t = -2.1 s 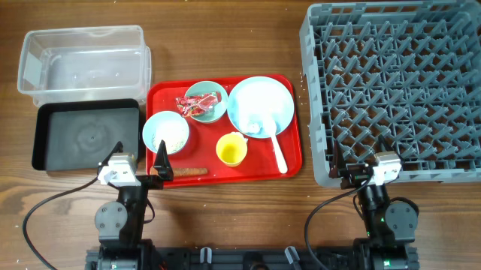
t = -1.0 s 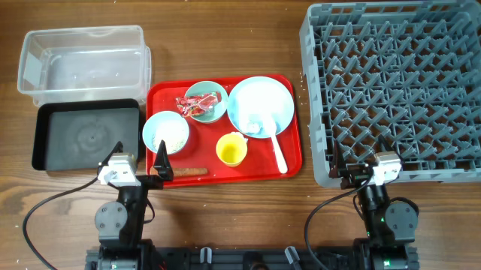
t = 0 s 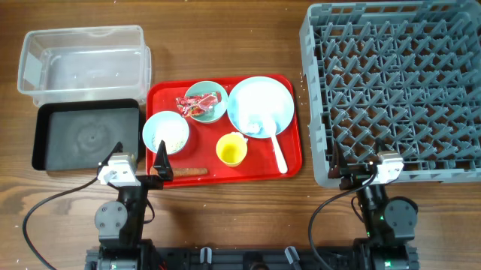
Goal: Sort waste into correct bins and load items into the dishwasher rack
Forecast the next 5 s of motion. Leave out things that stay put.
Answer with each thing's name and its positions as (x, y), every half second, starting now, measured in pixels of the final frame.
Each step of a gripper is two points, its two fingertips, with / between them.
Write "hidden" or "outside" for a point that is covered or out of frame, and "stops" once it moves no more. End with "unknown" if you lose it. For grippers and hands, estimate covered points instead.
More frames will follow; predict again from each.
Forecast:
red candy wrapper: (198, 103) (198, 103) (198, 103) (200, 105) (203, 106) (193, 94) (130, 34) (116, 74) (113, 69) stops
robot's left gripper: (122, 143)/(161, 142) (119, 125)/(159, 122) (126, 104)/(166, 100) (159, 98)/(187, 92) (186, 101)/(199, 99) (193, 101)/(193, 101) (116, 39)/(116, 39) (85, 53)/(101, 46) (143, 122)/(165, 113) (143, 129)/(168, 120) (142, 129)/(167, 119)
robot's right gripper: (336, 143)/(374, 139) (341, 132)/(382, 131) (340, 121)/(380, 123) (339, 121)/(380, 123) (339, 122)/(380, 124) (339, 122)/(379, 124) (339, 122)/(379, 124) (339, 122)/(379, 124) (329, 128)/(365, 127) (274, 132)/(301, 124) (271, 145)/(289, 143)

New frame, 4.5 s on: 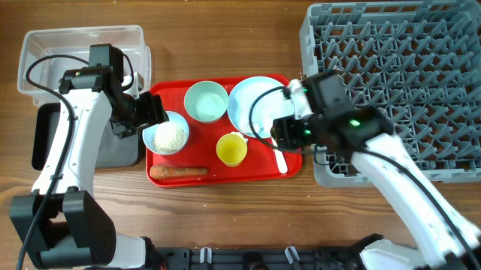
white plastic spoon: (275, 144) (275, 144) (275, 144) (275, 144) (278, 143) (317, 123) (331, 128) stops
yellow cup: (232, 149) (232, 149) (232, 149) (232, 149) (232, 149) (232, 149) (232, 149) (232, 149) (232, 149) (230, 151) (233, 133)
robot's left gripper: (143, 129)/(168, 120) (142, 129)/(167, 119) (142, 128)/(168, 118) (142, 128)/(168, 118) (142, 128)/(167, 118) (142, 128)/(167, 118) (142, 128)/(168, 118) (149, 126)/(180, 117) (200, 137)/(225, 139) (213, 151)/(220, 152) (214, 139)/(214, 139)
robot's right gripper: (272, 133)/(298, 126) (271, 145)/(288, 143) (271, 143)/(287, 142) (268, 147)/(279, 146) (275, 146)/(275, 146) (316, 119)/(317, 119) (330, 128)/(333, 127) (331, 118)/(351, 116) (353, 119)/(374, 122) stops

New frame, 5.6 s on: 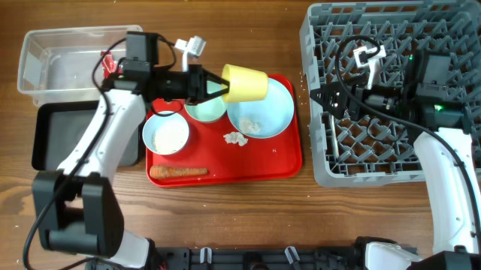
yellow cup: (244, 83) (276, 92) (280, 93) (281, 92) (289, 91) (301, 90) (393, 104) (446, 130) (441, 131) stops
robot's left gripper: (235, 87)/(235, 87) (266, 93)/(266, 93) (271, 98)/(271, 98) (272, 96)/(272, 96) (272, 94)/(273, 94) (242, 89)/(246, 87) (181, 113)/(192, 110) (177, 113)/(189, 111) (177, 114)/(189, 111) (175, 115)/(190, 111) (169, 114)/(198, 107)
robot's right gripper: (310, 95)/(321, 88) (294, 101)/(302, 91) (288, 103)/(293, 91) (284, 106)/(289, 92) (282, 105)/(288, 92) (294, 100)/(311, 94) (392, 103)/(417, 113) (445, 128)/(467, 148) (444, 102)/(469, 132) (438, 102)/(466, 132) (325, 95)/(362, 97)

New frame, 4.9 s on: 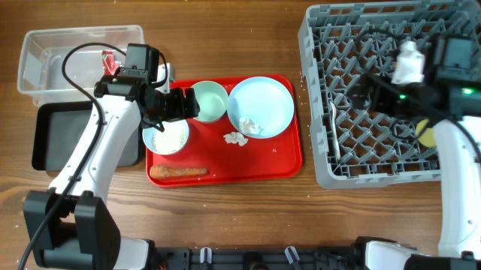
crumpled white tissue: (250, 125) (250, 125) (250, 125) (250, 125) (242, 111) (242, 110) hidden hidden hidden hidden (123, 65)
robot's left gripper: (166, 116)/(198, 109) (219, 104)/(245, 108) (238, 118)/(255, 122) (246, 119)/(246, 119) (238, 101)/(238, 101) (233, 97)/(243, 98) (238, 108)/(250, 111) (243, 104)/(243, 104) (124, 43)/(124, 43) (106, 55)/(130, 46) (205, 125)/(230, 130)
robot's right gripper: (347, 93)/(384, 102) (331, 102)/(371, 106) (332, 103)/(372, 107) stops

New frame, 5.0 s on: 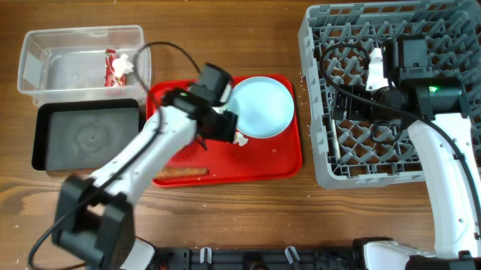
crumpled white tissue: (236, 139) (236, 139) (205, 103) (174, 67) hidden hidden hidden (84, 73) stops
small light blue bowl: (165, 133) (165, 133) (165, 133) (165, 133) (165, 133) (165, 133) (165, 134) (165, 135) (141, 131) (101, 122) (100, 120)
white rice: hidden (169, 138) (169, 138) (169, 138) (169, 138) (169, 139) (169, 140) (168, 142) (142, 138) (98, 131) (98, 139)
robot's left gripper: (208, 128)/(232, 133) (229, 138)/(234, 140) (227, 133)/(227, 133) (110, 47)/(110, 47) (92, 64)/(120, 52) (166, 118)/(192, 118) (184, 141)/(204, 141) (189, 145)/(189, 145) (171, 122)/(171, 122) (117, 106)/(117, 106) (112, 102)/(112, 102)

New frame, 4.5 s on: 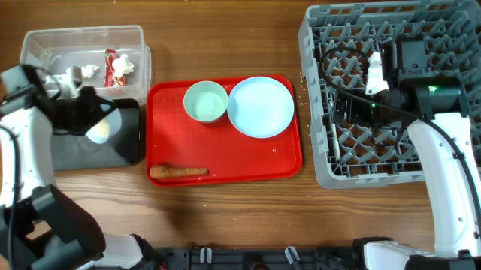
small light blue bowl: (101, 122) (100, 120) (98, 118) (97, 117) (96, 116) (103, 116) (111, 116) (114, 122) (195, 130) (228, 146) (234, 149)
white rice: (98, 131) (98, 139) (97, 147) stops
robot's left gripper: (117, 106)/(117, 106) (112, 102)/(112, 102) (102, 106)/(102, 106) (98, 103)/(98, 103) (96, 103)/(96, 103) (107, 108)/(107, 108) (117, 111)/(117, 111) (118, 112)/(118, 112) (222, 132)/(222, 132) (247, 152)/(256, 154) (163, 127)/(187, 119)
robot's right gripper: (332, 112)/(373, 116) (333, 114)/(373, 118) (333, 115)/(373, 119) (333, 116)/(373, 121) (333, 117)/(373, 122) (333, 118)/(373, 122) (333, 118)/(373, 123) (333, 121)/(374, 125) (333, 121)/(374, 125) (333, 121)/(374, 125) (299, 112)/(335, 112)

